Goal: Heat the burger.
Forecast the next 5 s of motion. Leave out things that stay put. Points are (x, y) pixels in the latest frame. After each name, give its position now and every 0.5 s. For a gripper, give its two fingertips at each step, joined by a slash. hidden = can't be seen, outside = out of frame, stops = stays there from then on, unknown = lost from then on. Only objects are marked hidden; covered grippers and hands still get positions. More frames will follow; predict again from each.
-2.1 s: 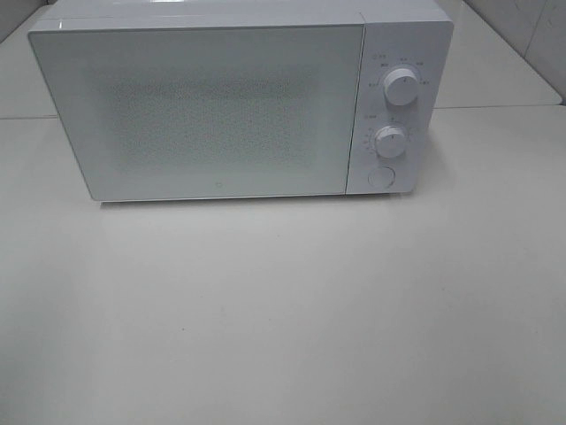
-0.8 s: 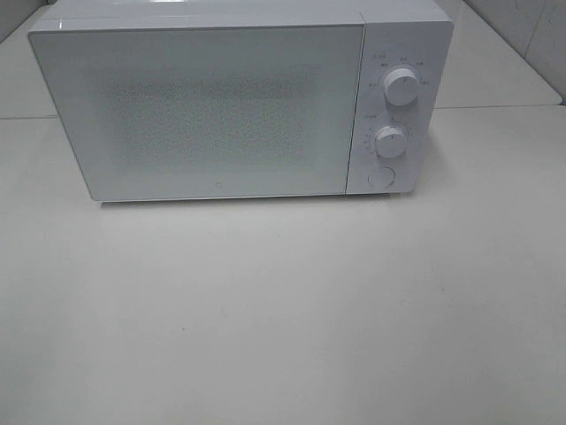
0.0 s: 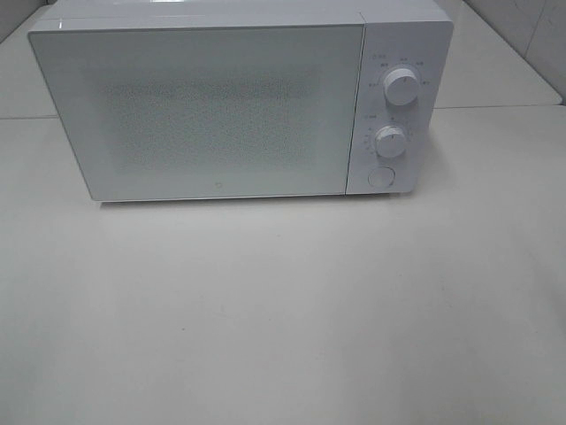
black robot gripper: outside outside (437, 140)/(463, 128) (379, 143)/(412, 138) (372, 146)/(416, 144) (369, 150)/(415, 148) (368, 149)/(414, 147) (368, 148)/(414, 146) (368, 144)/(413, 143) (371, 141)/(410, 139) (377, 138)/(404, 143)

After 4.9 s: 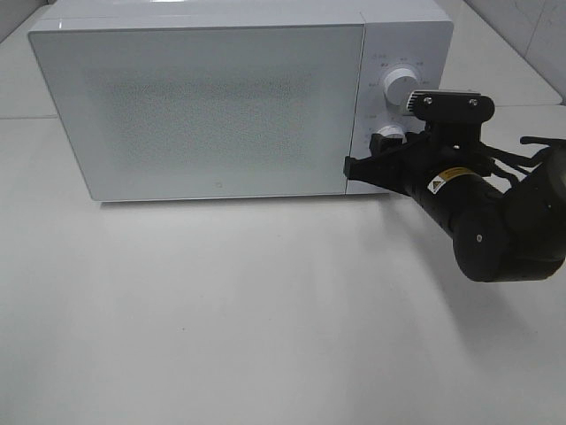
black robot gripper: (375, 141)/(407, 140) (384, 128)/(394, 157) (390, 127)/(388, 159) (388, 113)/(384, 172) (317, 141)/(348, 169) (295, 177)/(327, 179) (329, 222)/(354, 213) (417, 220)/(447, 225) (467, 220)/(524, 217) outside outside

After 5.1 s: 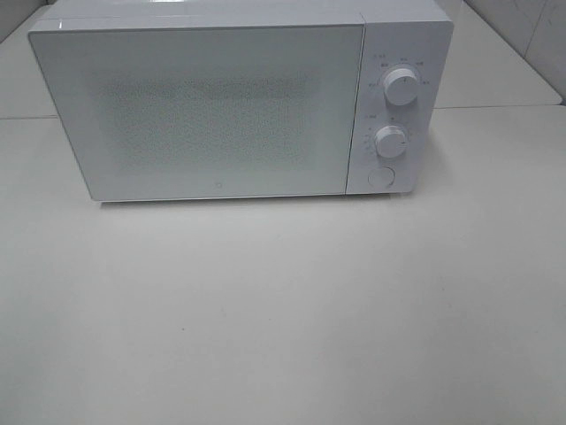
black robot gripper: outside outside outside outside outside outside outside (501, 113)/(529, 101) (399, 136)/(409, 135) (400, 135)/(408, 138) (395, 145)/(398, 151)

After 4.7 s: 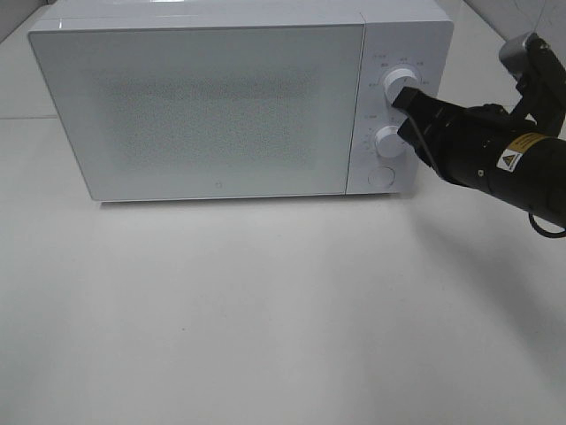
white microwave door: (207, 113) (207, 113) (207, 113) (207, 113) (207, 113) (207, 113) (200, 140) (157, 189) (129, 208) stops
black robot gripper: (400, 129)/(404, 135) (392, 155)/(394, 162) (384, 182)/(385, 188) (378, 176)/(379, 182) (375, 176)/(376, 182) (371, 175)/(372, 182) (371, 175)/(371, 182) (372, 175)/(373, 182) (378, 184)/(379, 190) (341, 189)/(348, 192) (342, 205)/(348, 199)

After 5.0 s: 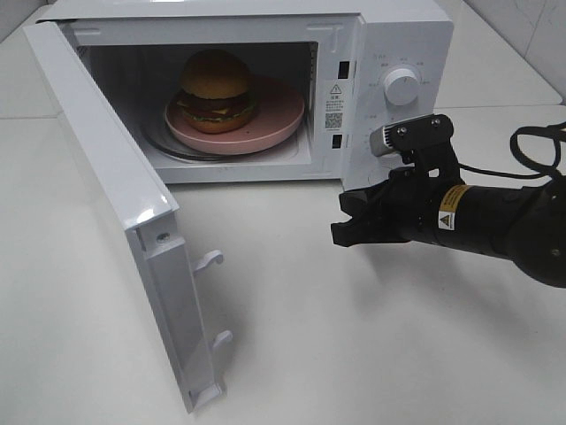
black robot gripper: (342, 205)/(348, 199) (386, 225)/(393, 222) (404, 256)/(412, 254) (329, 220)/(343, 221) (262, 195)/(283, 200) (227, 186)/(237, 168) (234, 173)/(238, 141) (233, 172)/(237, 137) (227, 174)/(232, 137) (225, 170)/(231, 134) (233, 169)/(240, 134)

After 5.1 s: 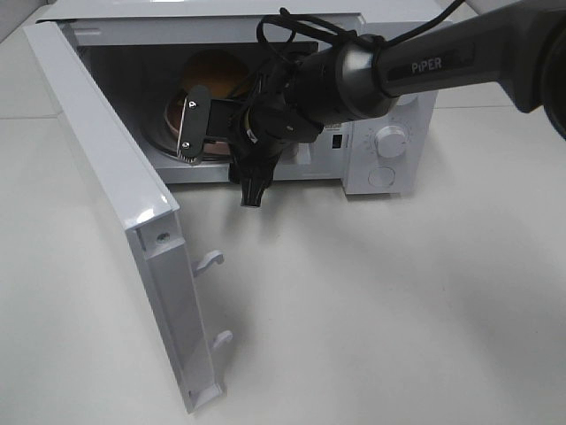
burger: (217, 91) (217, 91) (219, 92) (223, 92) (223, 90) (218, 94) (211, 105) (227, 127) (262, 149) (310, 182) (341, 208)
pink plate: (235, 116) (235, 116) (236, 117) (238, 119) (239, 118) (236, 121) (232, 133) (250, 155) (290, 177) (343, 212) (378, 237)
black robot gripper: (235, 169)/(241, 134) (236, 165)/(243, 134) (237, 160)/(242, 137) (237, 154)/(240, 140) (238, 151)/(239, 140) (243, 152)/(243, 140) (262, 156)/(258, 140) (296, 168)/(291, 152) (349, 188)/(343, 171) (413, 221)/(408, 204) (453, 247)/(448, 229)

